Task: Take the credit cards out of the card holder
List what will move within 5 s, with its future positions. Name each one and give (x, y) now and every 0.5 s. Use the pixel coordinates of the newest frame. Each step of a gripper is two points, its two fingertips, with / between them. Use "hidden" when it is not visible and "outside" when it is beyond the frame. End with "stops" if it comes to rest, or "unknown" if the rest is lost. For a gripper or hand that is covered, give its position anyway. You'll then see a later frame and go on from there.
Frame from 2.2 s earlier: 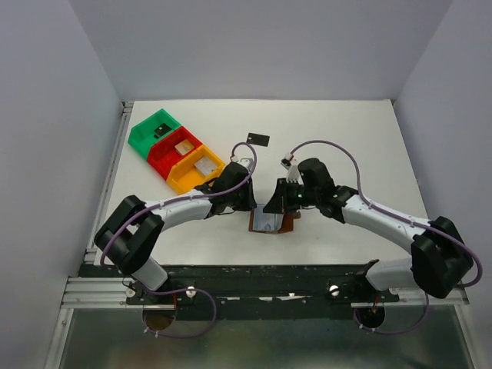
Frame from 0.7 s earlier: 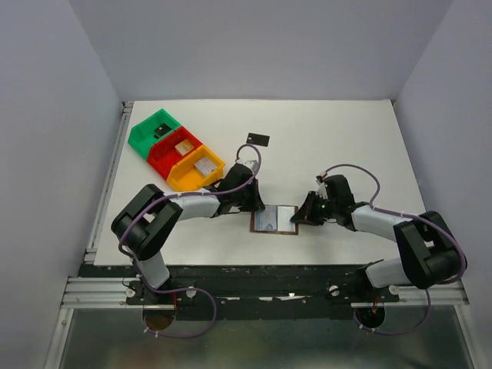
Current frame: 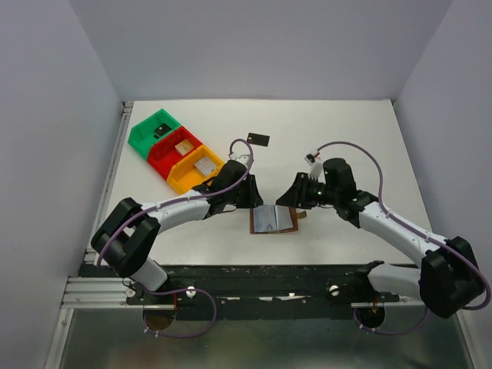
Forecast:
robot's left gripper: (259, 202)/(263, 202) (257, 207)/(257, 207) (256, 211)/(256, 211) (256, 211)/(256, 211) (255, 210)/(255, 210) (258, 211)/(258, 211) stops
robot's right gripper: (277, 202)/(282, 202) (266, 213)/(271, 214) (270, 217)/(275, 218) (272, 218)/(278, 219) (274, 218)/(281, 219) (273, 218)/(278, 219) (272, 218)/(276, 219) stops

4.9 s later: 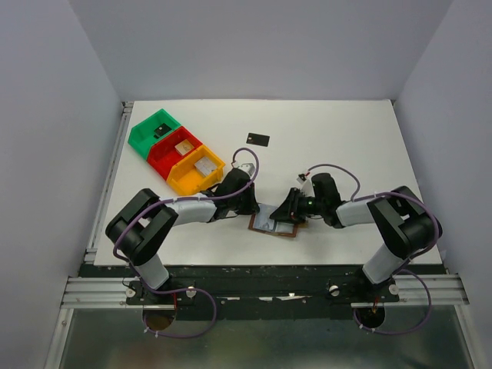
silver credit card: (265, 218) (268, 218) (269, 217) (270, 216) (271, 216) (271, 217) (271, 216) (271, 216) (273, 217) (275, 218) (278, 218)

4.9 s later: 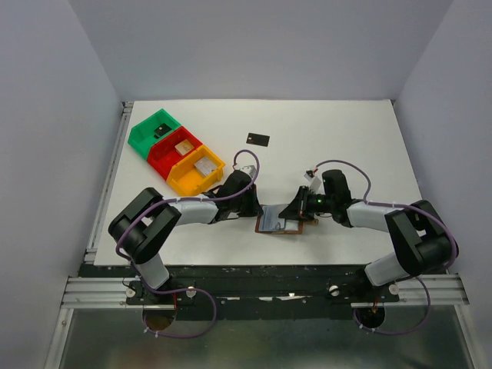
silver credit card: (277, 218) (282, 217) (291, 213) (299, 206) (295, 206) (281, 219) (286, 224) (285, 223) (274, 182) (283, 149) (285, 148)
robot's left gripper: (263, 212)/(263, 212) (263, 212)/(263, 212) (261, 212)/(261, 212) (255, 207)/(265, 207) (249, 183)/(265, 185) (267, 195)/(271, 206) (276, 212)/(275, 220) (280, 223)/(280, 223) (268, 177)/(268, 177) (279, 145)/(279, 145) (282, 137)/(282, 137)
robot's right gripper: (280, 215)/(280, 215) (284, 216)/(284, 216) (292, 213)/(292, 213) (302, 204)/(302, 204) (296, 204)/(296, 204) (285, 220)/(285, 220) (287, 226)/(287, 226) (287, 227)/(287, 227) (308, 193)/(320, 185) (311, 197)/(324, 193) (309, 194)/(323, 190)

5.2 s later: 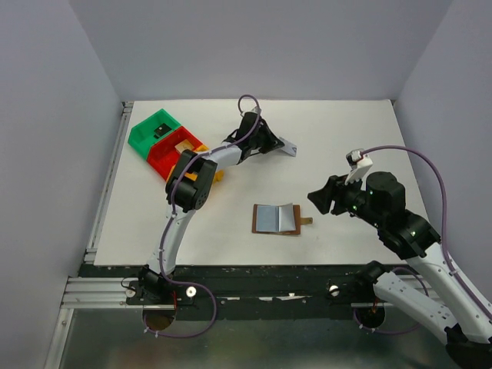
robot's left gripper: (282, 143)/(282, 143) (285, 144)/(285, 144) (283, 146)/(286, 144) (277, 147)/(281, 143) (273, 140)/(280, 135) (257, 149)/(278, 143) (238, 200)/(258, 200) (239, 199)/(257, 199) (253, 204)/(267, 207) (260, 211)/(272, 214) (260, 213)/(272, 216)
robot's right gripper: (309, 194)/(322, 190) (309, 194)/(322, 190) (308, 194)/(322, 190) (309, 194)/(322, 190) (309, 194)/(323, 191) (301, 201)/(321, 198) (303, 218)/(319, 218) (306, 222)/(316, 223) (310, 221)/(310, 221) (307, 217)/(307, 217) (307, 217)/(307, 217)

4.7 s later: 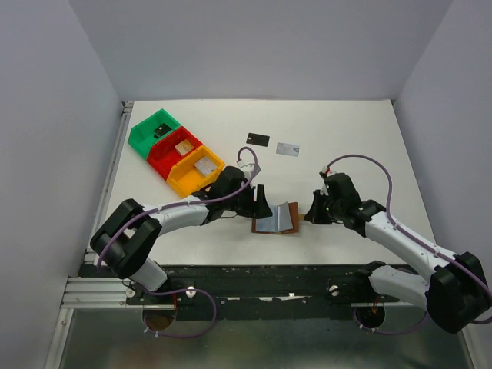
robot's left gripper: (261, 211)/(272, 214) (258, 216)/(270, 218) (259, 216)/(271, 218) (265, 216)/(277, 218) (267, 215)/(279, 218) (254, 215)/(267, 216) (256, 213)/(269, 216) (257, 216)/(270, 219) (265, 218)/(277, 221) (269, 219)/(281, 224) (277, 216)/(288, 222)

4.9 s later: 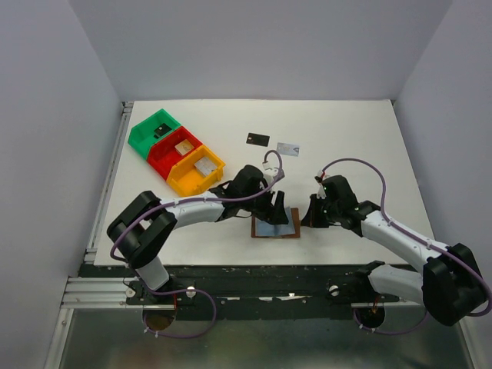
robot's left gripper: (278, 216)/(289, 222) (285, 216)/(296, 223) (275, 213)/(287, 219) (267, 211)/(277, 214) (265, 213)/(273, 215) (268, 213)/(277, 216) (276, 211)/(285, 215) (274, 212)/(286, 217) (275, 212)/(288, 217) (274, 212)/(289, 218) (271, 211)/(285, 216)
robot's right gripper: (303, 223)/(303, 223) (303, 223)/(303, 223) (303, 223)/(303, 223) (301, 216)/(306, 216) (299, 216)/(316, 216) (304, 222)/(309, 222) (302, 216)/(302, 216) (299, 217)/(299, 217) stops

